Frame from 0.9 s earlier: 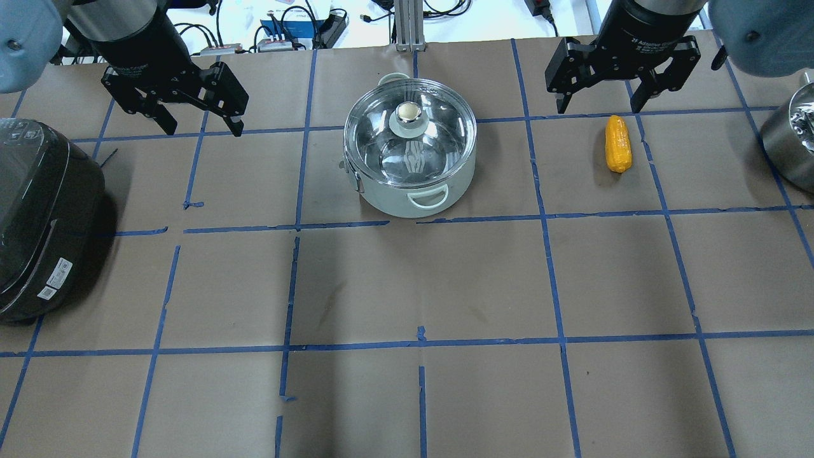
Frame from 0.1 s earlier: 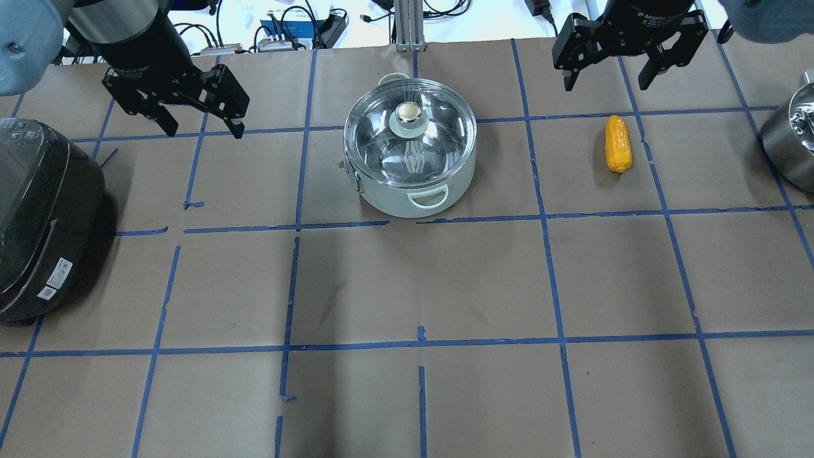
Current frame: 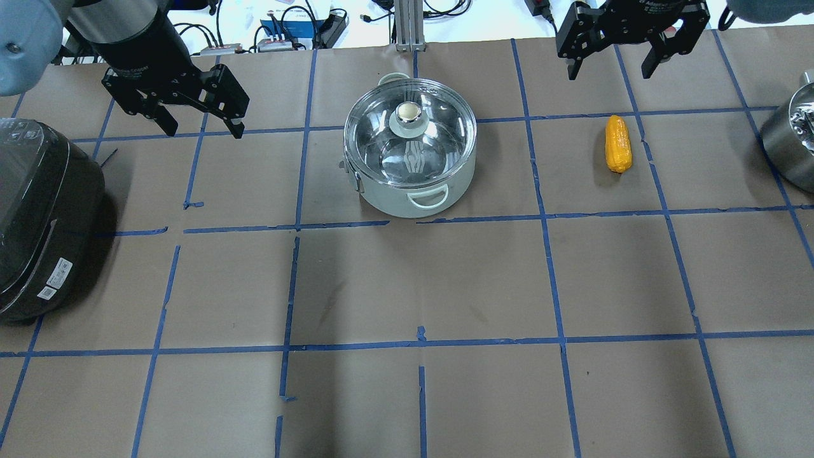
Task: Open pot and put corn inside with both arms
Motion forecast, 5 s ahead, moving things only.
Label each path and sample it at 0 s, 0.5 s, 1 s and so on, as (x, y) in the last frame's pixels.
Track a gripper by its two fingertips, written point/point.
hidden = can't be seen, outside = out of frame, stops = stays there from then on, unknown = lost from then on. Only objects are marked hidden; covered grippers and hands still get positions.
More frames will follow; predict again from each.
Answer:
glass pot lid: (411, 131) (411, 131) (411, 131) (411, 131) (411, 131) (411, 131) (407, 127) (401, 120) (344, 96) (248, 100) (212, 125)
yellow corn cob: (618, 144) (618, 144) (618, 144) (618, 144) (618, 144) (623, 137) (618, 124) (604, 110) (559, 102) (483, 100) (434, 112)
robot's left gripper: (179, 132)/(239, 134) (238, 111)/(295, 112) (348, 96)/(401, 100) (396, 109)/(445, 114) (395, 116)/(444, 121) (390, 113)/(439, 120) (395, 116)/(433, 123) (394, 113)/(420, 118) (334, 75)/(363, 80) (215, 76)/(245, 77) (183, 121)/(208, 121)
robot's right gripper: (574, 75)/(641, 74) (590, 74)/(650, 73) (587, 110)/(634, 108) (596, 140)/(637, 139) (600, 151)/(635, 149) (609, 147)/(628, 146) (616, 124)/(637, 123) (600, 109)/(623, 107) (546, 106)/(569, 104) (469, 96)/(492, 96) (411, 114)/(432, 113)

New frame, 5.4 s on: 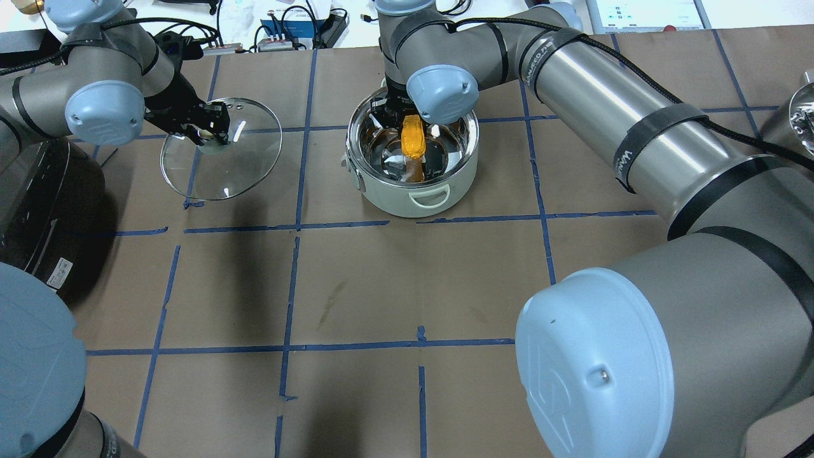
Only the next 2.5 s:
glass pot lid: (221, 149) (241, 155) (249, 165) stops
yellow corn cob: (412, 131) (413, 142) (393, 150) stops
robot's left gripper: (201, 141)/(225, 141) (223, 148)/(245, 148) (226, 152)/(251, 151) (195, 137)/(238, 134) (178, 116)/(231, 110) (171, 120)/(231, 117)
robot's right gripper: (403, 135)/(423, 133) (403, 143)/(424, 141) (395, 121)/(440, 117) (455, 93)/(507, 89) (527, 118)/(586, 115) (544, 132)/(605, 129)

